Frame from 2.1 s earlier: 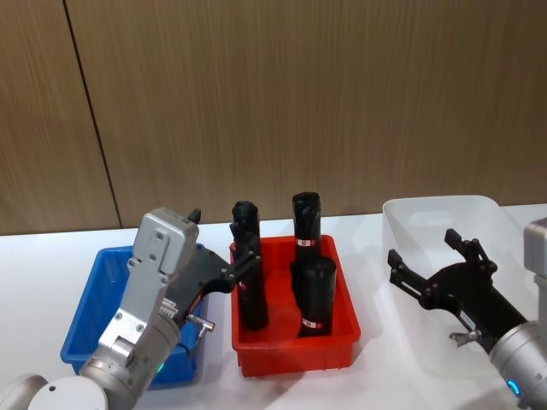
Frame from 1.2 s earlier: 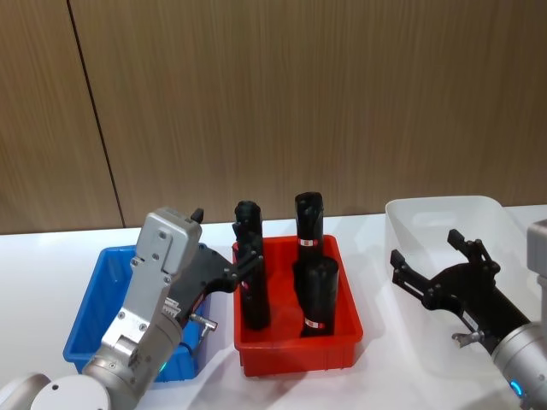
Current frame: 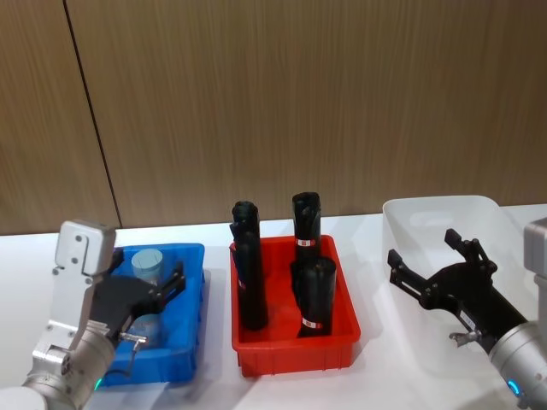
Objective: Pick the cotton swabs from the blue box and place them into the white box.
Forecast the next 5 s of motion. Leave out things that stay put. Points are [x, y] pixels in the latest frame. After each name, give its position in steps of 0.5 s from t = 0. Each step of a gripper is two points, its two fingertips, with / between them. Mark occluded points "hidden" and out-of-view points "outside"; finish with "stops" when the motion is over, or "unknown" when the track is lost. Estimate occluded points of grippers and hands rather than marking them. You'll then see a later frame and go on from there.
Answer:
cotton swab jar with blue lid: [146, 318] [146, 318] [146, 318] [146, 318] [146, 318] [146, 318] [146, 318] [146, 318] [148, 312] [151, 283] [169, 262]
robot's left gripper: [121, 259]/[176, 271] [104, 285]/[158, 291] [108, 301]/[160, 306] [118, 304]/[168, 309] [116, 306]/[166, 311] [114, 306]/[163, 311] [121, 309]/[169, 314] [127, 312]/[168, 317] [131, 305]/[162, 309] [133, 275]/[165, 281] [149, 245]/[181, 256]

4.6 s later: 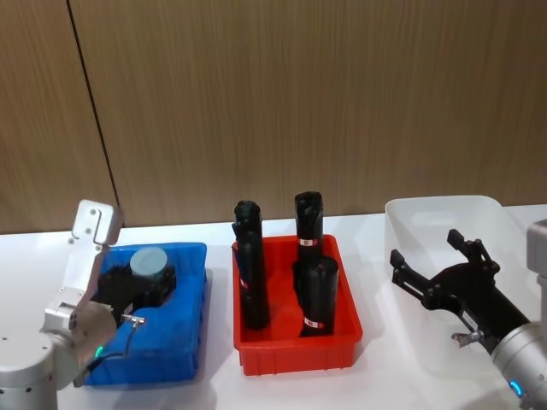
cotton swab jar with blue lid: [152, 276] [173, 258] [199, 252] [229, 263] [247, 277] [246, 284] [244, 290] [244, 296] stops
robot's left gripper: [135, 268]/[168, 275] [156, 240]/[187, 253] [186, 237]/[215, 255] [220, 246]/[244, 270] [238, 259]/[256, 288] [237, 270]/[254, 300] [236, 274]/[253, 304] stops
robot's right gripper: [393, 252]/[448, 232] [393, 252]/[448, 232] [393, 252]/[448, 232] [393, 252]/[448, 232] [393, 252]/[448, 232] [393, 252]/[448, 232] [391, 253]/[446, 232] [376, 260]/[426, 231] [349, 284]/[391, 245] [309, 308]/[345, 263] [278, 320]/[311, 273]

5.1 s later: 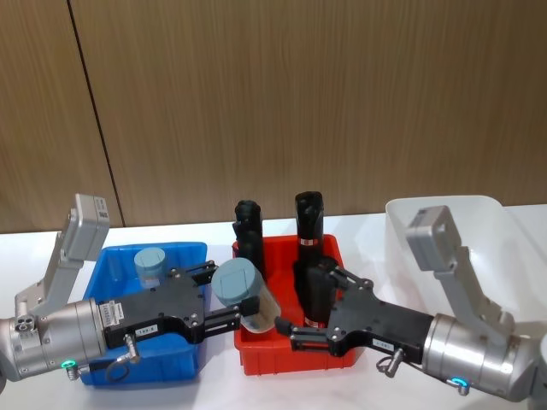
cotton swab jar with blue lid: [244, 296] [244, 296] [244, 296] [244, 296] [243, 298] [241, 303] [245, 301] [281, 279] [353, 245] [424, 223] [459, 243]
robot's right gripper: [273, 321]/[306, 274] [252, 328]/[283, 278] [237, 334]/[268, 280] [224, 332]/[256, 277] [217, 332]/[247, 280] [219, 322]/[239, 287] [220, 318]/[241, 284] [257, 291]/[280, 261] [336, 250]/[362, 226] [417, 221]/[445, 203] [442, 233]/[470, 216]

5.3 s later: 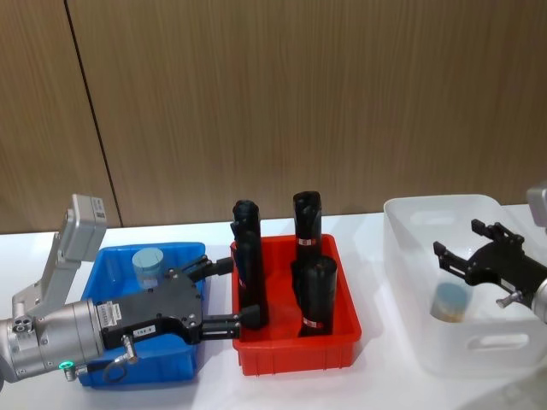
cotton swab jar with blue lid: [450, 307] [434, 305] [432, 305] [432, 305] [432, 305] [432, 305] [432, 305] [432, 305] [432, 305] [432, 305] hidden
robot's left gripper: [231, 268]/[255, 314] [231, 267]/[257, 312] [232, 259]/[266, 300] [229, 249]/[269, 287] [222, 239]/[268, 273] [212, 228]/[262, 258] [199, 219]/[254, 245] stops
robot's right gripper: [436, 244]/[471, 224] [428, 251]/[471, 225] [406, 254]/[454, 230] [393, 253]/[448, 232] [393, 253]/[448, 233] [393, 252]/[448, 232] [393, 252]/[448, 232] [393, 252]/[448, 232] [389, 255]/[443, 234] [366, 277]/[415, 250] [338, 292]/[381, 263]

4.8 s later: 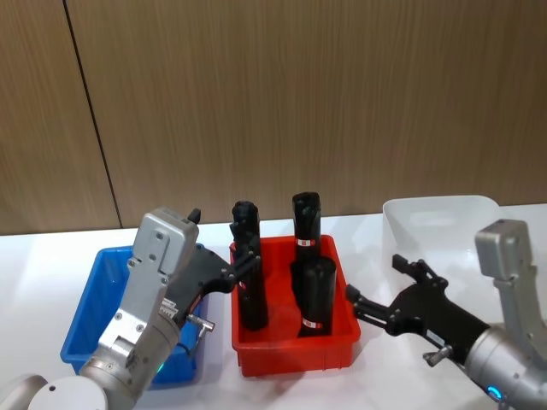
black roll with red label: [318, 300] [318, 300] [318, 300] [319, 298] [316, 294] [316, 287] [333, 259] [349, 232] [377, 195] [418, 160] [439, 169]
robot's right gripper: [349, 288]/[393, 259] [330, 293]/[371, 264] [318, 298]/[357, 271] [308, 297]/[346, 270] [306, 290]/[332, 272] [307, 286]/[325, 273] [314, 270]/[332, 259] [337, 232]/[356, 223] [376, 178]/[396, 171] [420, 143]/[443, 137] [442, 152]/[465, 144]

